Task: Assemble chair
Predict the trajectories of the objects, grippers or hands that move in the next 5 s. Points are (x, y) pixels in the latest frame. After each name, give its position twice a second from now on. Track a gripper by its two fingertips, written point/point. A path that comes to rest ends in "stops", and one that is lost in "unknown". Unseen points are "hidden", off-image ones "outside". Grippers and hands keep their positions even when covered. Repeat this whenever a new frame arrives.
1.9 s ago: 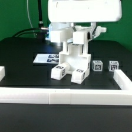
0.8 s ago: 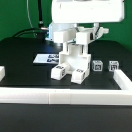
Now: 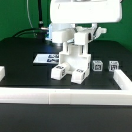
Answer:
white chair back: (79, 34) (79, 34) (78, 35) (79, 33) (81, 30) (81, 30) (80, 31) (79, 32) (79, 33) stops
gripper: (80, 39)/(89, 39) (79, 40)/(88, 40) (78, 41)/(88, 41) (83, 39)/(92, 39) (83, 39)/(93, 39) (82, 36)/(92, 35) (80, 37)/(89, 37) (80, 38)/(90, 38) (78, 40)/(87, 40) (80, 40)/(89, 40) (80, 40)/(89, 40)

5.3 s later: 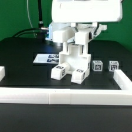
white chair back: (80, 33) (80, 34) (79, 34) (78, 34) (78, 34) (79, 34) (82, 34) (85, 33) (88, 29) (87, 24) (85, 22)
gripper: (80, 38)/(89, 39) (81, 40)/(90, 40) (80, 40)/(89, 40) (78, 41)/(88, 42) (79, 41)/(88, 41) (80, 40)/(89, 40) (83, 40)/(92, 39) (85, 41)/(94, 40) (90, 31)/(99, 31) (91, 30)/(100, 31) (91, 29)/(101, 30)

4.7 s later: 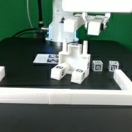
white chair back: (85, 22) (84, 22) (80, 28) (80, 29) (79, 32) (78, 33) (76, 34) (77, 34) (78, 35) (78, 37) (76, 41)
gripper: (91, 29)/(100, 29) (90, 29)/(99, 30) (83, 32)/(92, 32) (79, 34)/(88, 34) (79, 37)/(88, 37) (78, 39)/(87, 39) (77, 39)/(86, 40) (78, 40)/(88, 40) (79, 40)/(88, 40) (79, 43)/(89, 44) (78, 45)/(88, 46)

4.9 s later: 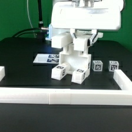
white chair back: (77, 39) (72, 47) (70, 48) stops
white chair seat with legs: (73, 63) (68, 63) (66, 64) (67, 64) (67, 64) (67, 64) (67, 64) (67, 64) (67, 64) (67, 64) (67, 63)
gripper: (79, 45)/(88, 45) (74, 53)/(83, 54) (72, 55)/(82, 56) (69, 54)/(85, 56) (67, 48)/(90, 50) (73, 34)/(96, 34) (77, 33)/(99, 34) (81, 36)/(102, 36) (79, 38)/(99, 38) (81, 39)/(99, 39) (93, 43)/(110, 44)

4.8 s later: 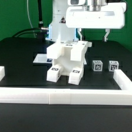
white chair back: (70, 48) (71, 49) (72, 49) (71, 49) (69, 51) (66, 52) (65, 53) (65, 56) (64, 58) (64, 59) (64, 59)
white chair seat with legs: (67, 64) (68, 61) (69, 59) (69, 59) (67, 62) (65, 64) (64, 67) (65, 70) (66, 73) (66, 75) (66, 75)
gripper: (86, 41)/(104, 42) (101, 40)/(119, 41) (89, 39)/(107, 40) (76, 41)/(95, 41) (73, 43)/(91, 43) (69, 46)/(88, 47) (63, 48)/(84, 49) (61, 49)/(82, 50) (60, 54)/(82, 55) (63, 53)/(86, 55) (66, 47)/(89, 48)

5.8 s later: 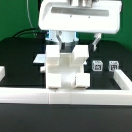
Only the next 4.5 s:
white chair back: (64, 59) (64, 59) (62, 58) (59, 55) (59, 55) (59, 55) (59, 55) (59, 55) stops
white chair seat with legs: (66, 75) (65, 75) (62, 73) (59, 70) (59, 69) (59, 69) (59, 69) (59, 71) (59, 74) (60, 75)
gripper: (64, 50)/(89, 51) (67, 54)/(92, 56) (61, 57)/(85, 59) (60, 54)/(82, 56) (60, 37)/(84, 38) (50, 35)/(74, 35) (45, 38)/(69, 40) (44, 42)/(68, 44) (43, 50)/(68, 53) (46, 49)/(72, 51)

